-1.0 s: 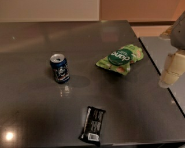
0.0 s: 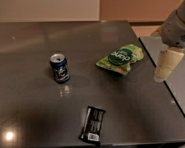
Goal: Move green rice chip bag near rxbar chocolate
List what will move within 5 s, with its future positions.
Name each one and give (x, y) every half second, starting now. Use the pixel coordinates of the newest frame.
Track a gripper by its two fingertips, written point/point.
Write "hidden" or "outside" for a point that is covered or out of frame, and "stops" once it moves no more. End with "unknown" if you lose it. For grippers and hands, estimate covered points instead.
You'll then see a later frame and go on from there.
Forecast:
green rice chip bag: (121, 59) (121, 59) (121, 59) (121, 59) (121, 59) (121, 59) (121, 59) (121, 58) (122, 58) (123, 61) (124, 66)
robot gripper: (151, 36)/(158, 80) (142, 34)/(151, 73) (136, 32)/(147, 66) (132, 33)/(144, 64) (127, 34)/(141, 63) (125, 38)/(138, 64) (123, 43)/(135, 65) (125, 47)/(133, 63) (127, 49)/(132, 59) (127, 51)/(134, 61) (130, 54)/(137, 66)

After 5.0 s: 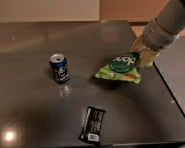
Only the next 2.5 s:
green rice chip bag: (124, 66) (123, 76) (121, 82) (117, 82) (116, 88) (116, 95)
robot gripper: (130, 54)/(137, 66) (128, 60)/(136, 74) (127, 64)/(135, 79) (123, 63)/(132, 79) (118, 54)/(137, 87) (116, 45)/(144, 95)

